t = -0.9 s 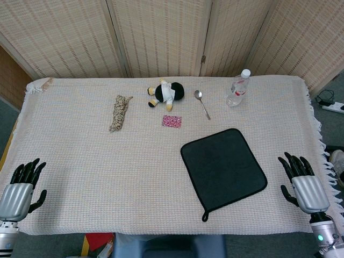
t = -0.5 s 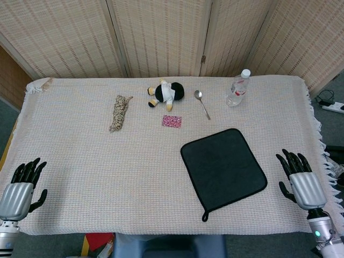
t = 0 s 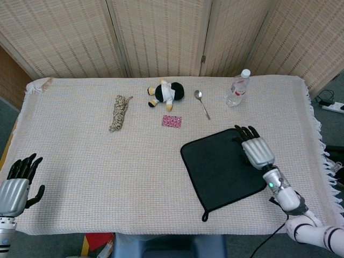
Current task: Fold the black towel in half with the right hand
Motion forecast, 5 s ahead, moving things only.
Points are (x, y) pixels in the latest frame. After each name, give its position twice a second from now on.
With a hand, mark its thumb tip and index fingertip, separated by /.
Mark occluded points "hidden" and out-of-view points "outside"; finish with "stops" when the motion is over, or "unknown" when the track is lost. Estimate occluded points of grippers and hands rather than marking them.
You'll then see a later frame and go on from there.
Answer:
black and yellow towel: (223, 170) (223, 170) (223, 170) (223, 170) (224, 170) (225, 171) (226, 175) (228, 180) (228, 182) stops
left robot hand: (43, 185)/(42, 157) (37, 184)/(34, 156) (33, 182)/(30, 154) (33, 182)/(29, 154) (33, 182)/(30, 154) (34, 183)/(31, 155) (36, 184)/(33, 156) stops
right robot hand: (240, 156)/(232, 139) (211, 138)/(209, 122) (202, 134)/(202, 118) (204, 137)/(203, 121) (208, 139)/(207, 124) (212, 140)/(211, 129) (218, 151)/(216, 143) (223, 171)/(220, 163) (227, 183)/(223, 175) (228, 187)/(224, 180) (236, 197)/(223, 179)

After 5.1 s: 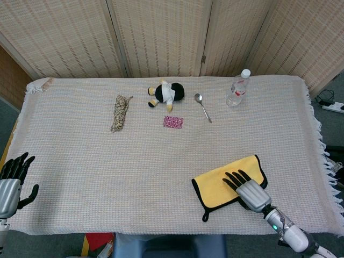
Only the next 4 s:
right robot hand: (238, 199)/(223, 179) (253, 194)/(239, 171) (252, 193)/(239, 173) (256, 192)/(244, 173) (263, 196)/(252, 177) (268, 200)/(257, 181) (273, 199)/(263, 180) (265, 197)/(254, 178) (268, 196)/(258, 177)

